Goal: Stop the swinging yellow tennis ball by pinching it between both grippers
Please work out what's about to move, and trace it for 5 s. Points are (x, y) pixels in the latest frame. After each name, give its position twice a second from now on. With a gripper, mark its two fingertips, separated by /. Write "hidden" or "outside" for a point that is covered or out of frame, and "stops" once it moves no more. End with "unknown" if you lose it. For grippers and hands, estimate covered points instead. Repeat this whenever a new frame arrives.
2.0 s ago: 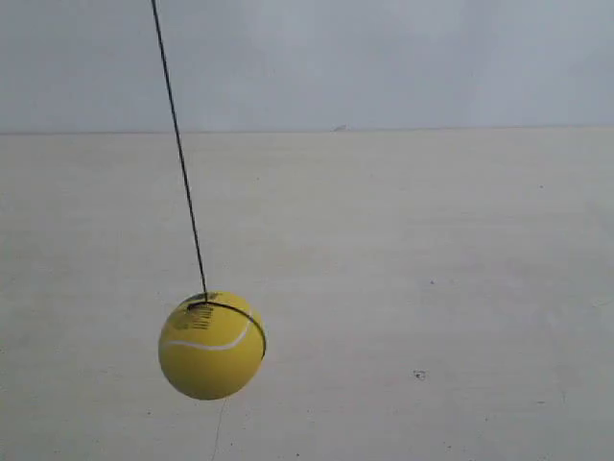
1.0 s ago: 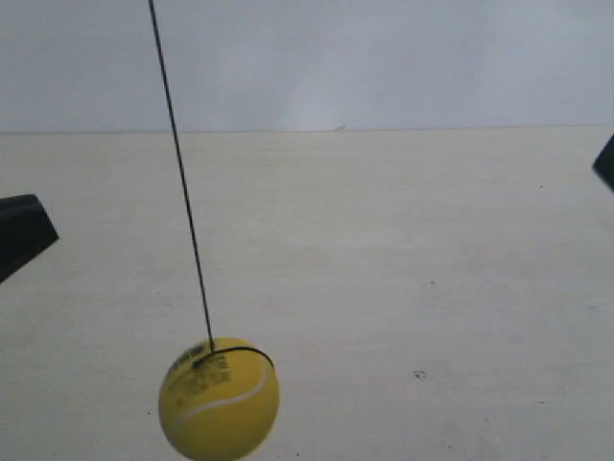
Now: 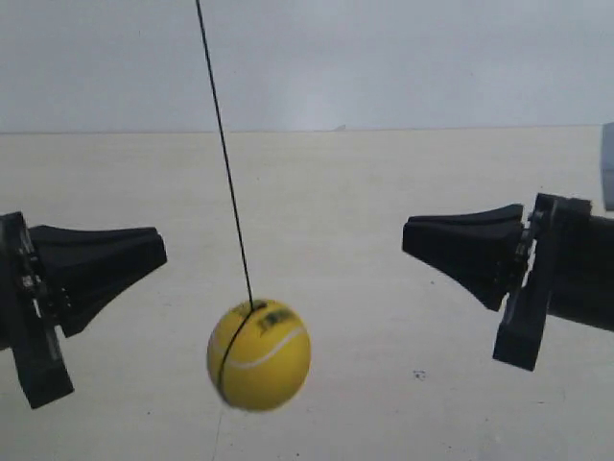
yellow tennis ball: (259, 355) (209, 329) (289, 281) (269, 279) (254, 280) (257, 292) (259, 299) (260, 300) (260, 300) (242, 325) (238, 333)
robot's left gripper: (170, 245)/(173, 249) (211, 295)/(213, 299) (217, 293)/(219, 297) (218, 285)/(220, 290) (218, 285)/(220, 290) (219, 286)/(220, 291) (219, 287)/(221, 292) (220, 291)/(221, 296) (220, 290)/(221, 295) (207, 274)/(209, 278) (175, 230)/(178, 234)
robot's right gripper: (395, 237)/(395, 237) (350, 283)/(350, 283) (340, 285)/(340, 285) (299, 296)/(299, 296) (297, 286)/(297, 286) (296, 285)/(296, 285) (295, 287)/(295, 287) (295, 287)/(295, 287) (297, 287)/(297, 287) (317, 272)/(317, 272) (401, 204)/(401, 204)

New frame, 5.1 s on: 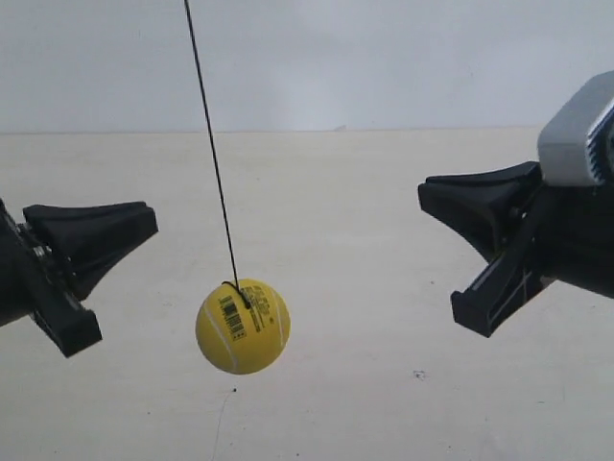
yellow tennis ball: (243, 327) (241, 321) (226, 342) (235, 335) (234, 360) (232, 382) (237, 379) (242, 377) (246, 375) (242, 387) (238, 379)
robot's left gripper: (154, 213)/(158, 215) (32, 147)/(36, 147) outside outside (134, 285)/(136, 288) (190, 333)/(192, 337) (191, 332)/(193, 337) (195, 351)/(197, 356) (195, 360)/(197, 365) (198, 379)/(199, 385) (197, 370)/(198, 376)
robot's right gripper: (418, 191)/(418, 191) (495, 120)/(495, 120) outside outside (372, 253)/(372, 253) (328, 320)/(328, 320) (327, 320)/(327, 320) (315, 342)/(315, 342) (278, 351)/(278, 351) (276, 368)/(276, 368) (276, 368)/(276, 368)

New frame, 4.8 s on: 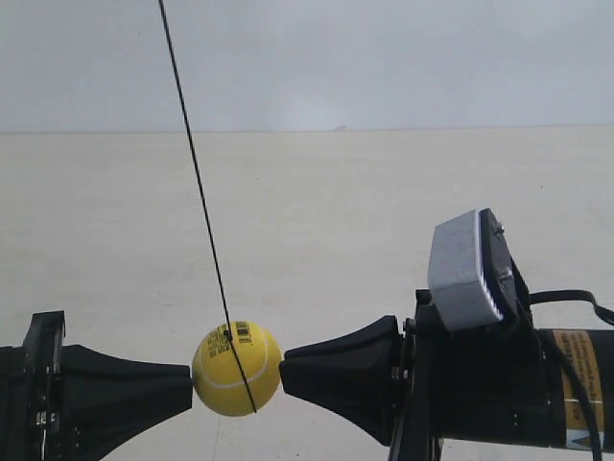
yellow tennis ball: (237, 369) (240, 395) (240, 407) (241, 413) (242, 413) (240, 411) (238, 409) (239, 416) (245, 437) (250, 457) (246, 455)
robot's left gripper: (198, 381)/(199, 386) (195, 358)/(196, 363) (196, 375)/(198, 381) (210, 400)/(211, 406) (210, 399)/(211, 405) (210, 399)/(211, 405) (202, 376)/(204, 381) (191, 383)/(193, 387) (204, 412)/(206, 418) (205, 416)/(206, 421) (203, 424)/(204, 430)
robot's right gripper: (276, 371)/(276, 371) (280, 353)/(280, 353) (274, 366)/(274, 366) (253, 394)/(253, 394) (253, 394)/(253, 394) (253, 394)/(253, 394) (274, 394)/(274, 394) (290, 392)/(290, 392) (260, 394)/(260, 394) (260, 397)/(260, 397) (278, 408)/(278, 408)

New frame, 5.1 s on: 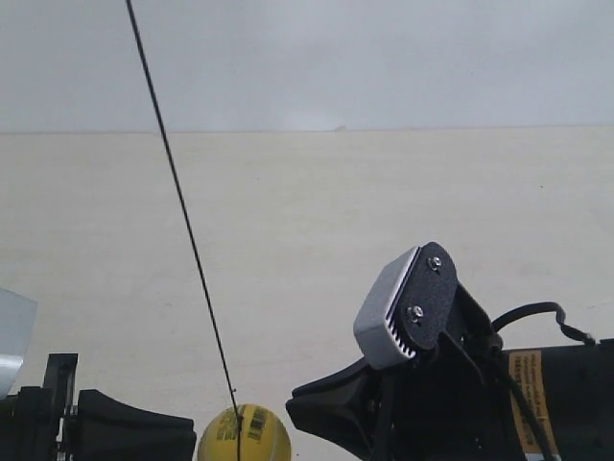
yellow tennis ball: (245, 453) (234, 455) (233, 458) (234, 456) (232, 454) (228, 447) (228, 422) (227, 459) (237, 436) (240, 450) (240, 459)
robot's left gripper: (201, 432)/(202, 438) (199, 434)/(201, 440) (200, 434)/(201, 439) (200, 432)/(201, 437) (194, 385)/(196, 389) (145, 313)/(148, 316) (60, 267)/(64, 270) outside outside stops
robot's right gripper: (285, 409)/(285, 409) (267, 432)/(267, 432) (266, 433)/(266, 433) (266, 433)/(266, 433) (296, 414)/(296, 414) (437, 224)/(437, 224) outside outside outside stops

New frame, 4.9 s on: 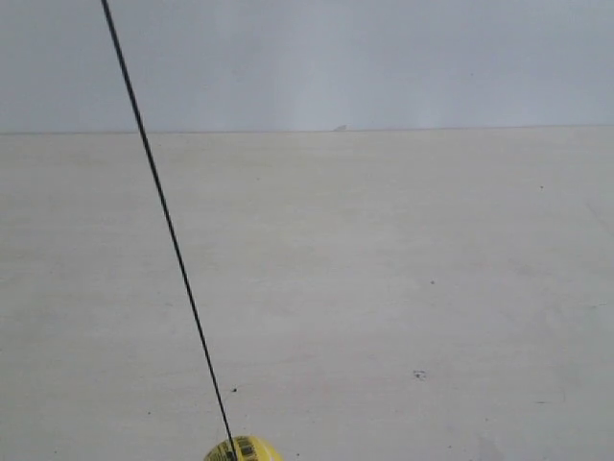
yellow tennis ball: (243, 459) (228, 449) (237, 459) (230, 454) (228, 459) stops

